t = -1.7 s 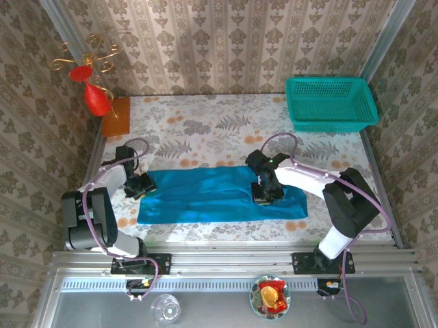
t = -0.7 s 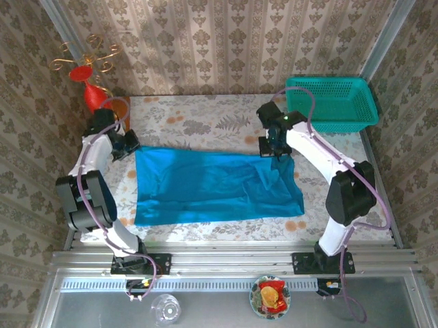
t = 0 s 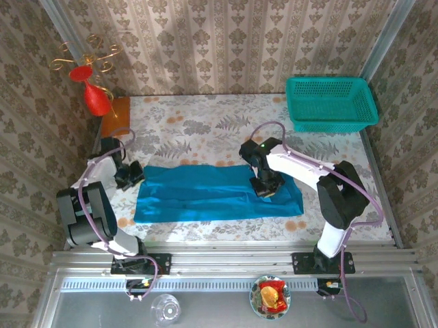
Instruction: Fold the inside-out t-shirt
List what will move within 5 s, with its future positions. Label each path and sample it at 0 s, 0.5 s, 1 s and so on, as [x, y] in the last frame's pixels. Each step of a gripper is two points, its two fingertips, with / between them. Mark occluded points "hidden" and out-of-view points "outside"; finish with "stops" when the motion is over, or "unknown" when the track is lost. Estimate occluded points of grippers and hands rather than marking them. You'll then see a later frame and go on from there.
robot's left gripper: [142, 180]/[142, 180] [138, 192]/[141, 189] [150, 180]/[155, 177] [163, 186]/[168, 184] [158, 184]/[162, 182] [156, 184]/[161, 181] [155, 184]/[160, 181] [154, 184]/[158, 182] stops
robot's right gripper: [268, 195]/[268, 194] [259, 200]/[265, 199] [280, 178]/[291, 180] [278, 179]/[283, 181] [292, 194]/[292, 194] [277, 182]/[289, 185] [280, 184]/[281, 185] [282, 189]/[287, 190] [281, 183]/[289, 185] [285, 186]/[287, 187] [292, 188]/[292, 188]

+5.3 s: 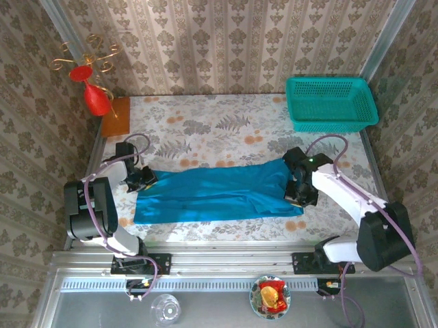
robot's left gripper: [151, 184]/[155, 181] [151, 185]/[155, 183] [145, 187]/[150, 184] [144, 183]/[148, 180] [147, 182]/[151, 178] [147, 182]/[151, 179] [155, 194]/[159, 191] [151, 186]/[155, 183] stops
robot's right gripper: [297, 203]/[297, 204] [287, 176]/[297, 180] [283, 165]/[285, 166] [283, 156]/[292, 160] [266, 189]/[275, 194] [270, 183]/[280, 187] [277, 194]/[287, 198] [281, 176]/[295, 179] [277, 179]/[296, 180] [285, 180]/[293, 182] [287, 180]/[287, 180]

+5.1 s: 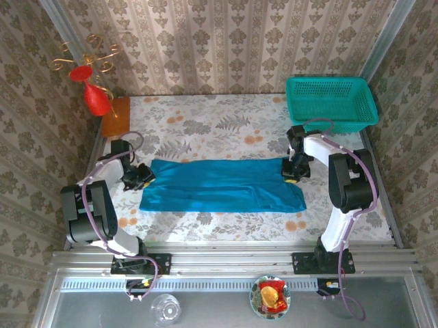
blue t-shirt: [224, 185] [250, 184] [232, 184] [223, 184] [218, 184] [214, 183] [211, 183] stops
robot's left gripper: [149, 183]/[153, 179] [164, 182]/[166, 181] [177, 182]/[177, 182] [180, 183]/[180, 183] [180, 183]/[180, 183] [177, 183]/[178, 183] [176, 184]/[176, 184] [159, 181]/[164, 178] [173, 195]/[180, 193] [173, 199]/[182, 197] [178, 197]/[182, 196]
robot's right gripper: [289, 181]/[290, 181] [313, 173]/[314, 173] [260, 174]/[260, 174] [220, 170]/[220, 170] [207, 171]/[207, 171] [205, 174]/[206, 174] [195, 168]/[195, 168] [192, 164]/[203, 167] [229, 192]/[242, 195] [239, 200]/[253, 201] [241, 203]/[253, 203]

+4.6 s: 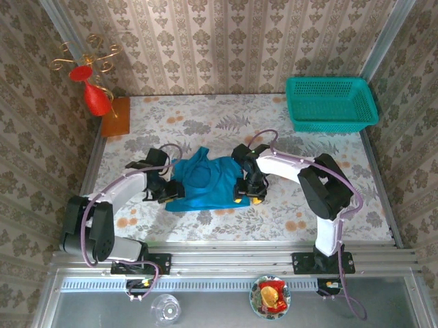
robot's left gripper: [173, 199]/[182, 196] [180, 196]/[181, 196] [177, 200]/[177, 200] [166, 196]/[174, 194] [178, 201]/[183, 200] [167, 206]/[168, 205] [161, 204]/[167, 202] [171, 163]/[181, 160] [190, 153]/[198, 150] [189, 157]/[193, 156] [172, 154]/[172, 154]
robot's right gripper: [239, 201]/[253, 202] [244, 203]/[253, 204] [247, 203]/[251, 204] [246, 203]/[254, 203] [243, 199]/[253, 199] [245, 201]/[255, 201] [247, 201]/[258, 201] [244, 182]/[254, 182] [243, 170]/[253, 171] [236, 162]/[243, 165] [240, 164]/[240, 164]

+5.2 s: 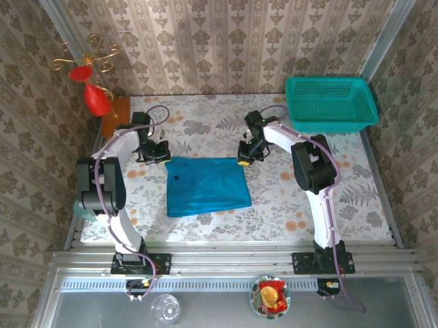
robot's left gripper: [169, 160]/[169, 160] [161, 161]/[170, 158] [166, 197]/[175, 194] [174, 204]/[174, 204] [169, 215]/[169, 215] [158, 202]/[164, 199] [170, 169]/[172, 168] [173, 171]/[174, 171] [177, 161]/[182, 159] [187, 175]/[193, 171] [190, 176]/[195, 172]
robot's right gripper: [241, 164]/[241, 164] [241, 161]/[247, 163] [245, 184]/[254, 186] [245, 199]/[249, 200] [247, 199]/[247, 200] [246, 198]/[254, 200] [228, 173]/[234, 174] [229, 180]/[234, 181] stops

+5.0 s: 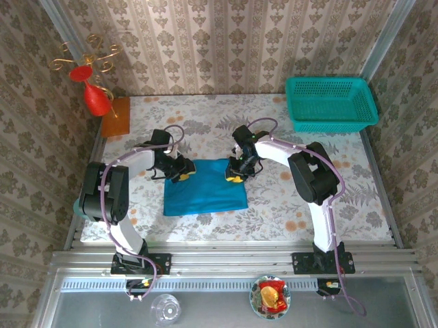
blue t-shirt: [205, 187] [205, 187] [205, 187] [205, 187] [206, 187] [211, 186] [216, 187] stops
robot's left gripper: [190, 176]/[195, 172] [191, 174]/[194, 172] [188, 177]/[189, 177] [181, 175]/[185, 174] [184, 198]/[186, 198] [183, 199]/[183, 198] [191, 173]/[192, 173] [204, 164]/[206, 163] [205, 164]/[208, 163] [201, 193]/[203, 192] [199, 195]/[201, 195]
robot's right gripper: [229, 180]/[234, 181] [229, 180]/[234, 181] [229, 180]/[234, 181] [230, 180]/[236, 182] [225, 161]/[231, 162] [236, 166]/[241, 167] [250, 202]/[256, 203] [236, 219]/[242, 221] [242, 178]/[249, 181] [245, 167]/[253, 170] [243, 163]/[245, 164]

